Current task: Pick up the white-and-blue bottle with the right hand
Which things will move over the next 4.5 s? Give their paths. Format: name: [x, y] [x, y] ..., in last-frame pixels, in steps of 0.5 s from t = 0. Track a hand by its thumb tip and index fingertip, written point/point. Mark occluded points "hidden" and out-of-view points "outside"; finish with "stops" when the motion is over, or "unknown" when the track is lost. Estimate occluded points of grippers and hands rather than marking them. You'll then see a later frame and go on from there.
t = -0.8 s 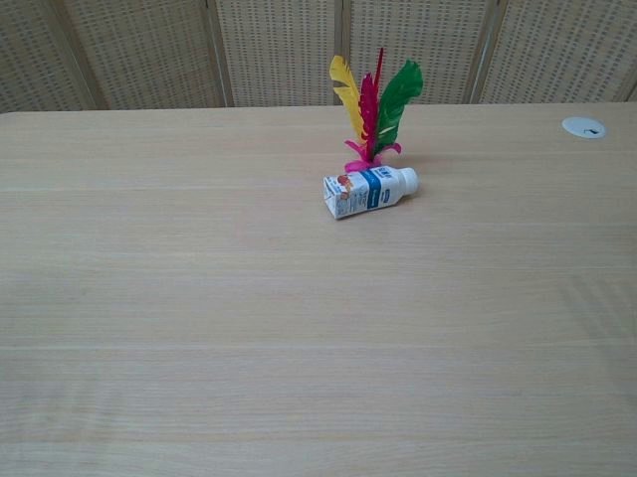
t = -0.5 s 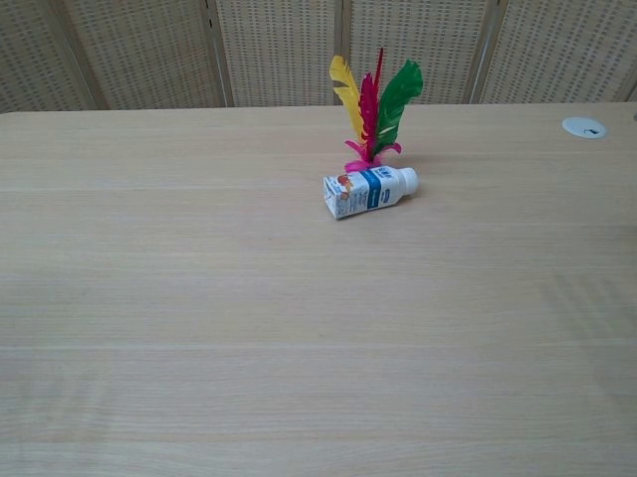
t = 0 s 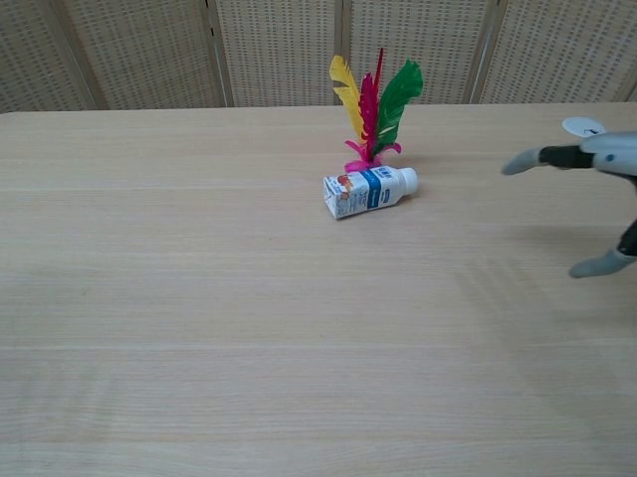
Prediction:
white-and-blue bottle: [368, 191] [368, 191] [368, 191] [375, 196] [396, 210] [407, 216] [407, 216] [445, 225] [497, 176] [550, 108]
five-fingered robot hand: [572, 272]/[505, 171] [443, 252]/[388, 183] [407, 238]/[359, 174] [396, 239]/[347, 176] [458, 264]/[396, 193] [471, 256]/[412, 185] [430, 249]/[383, 185] [422, 251]/[402, 202] [459, 201]/[443, 150] [504, 140]/[484, 74]

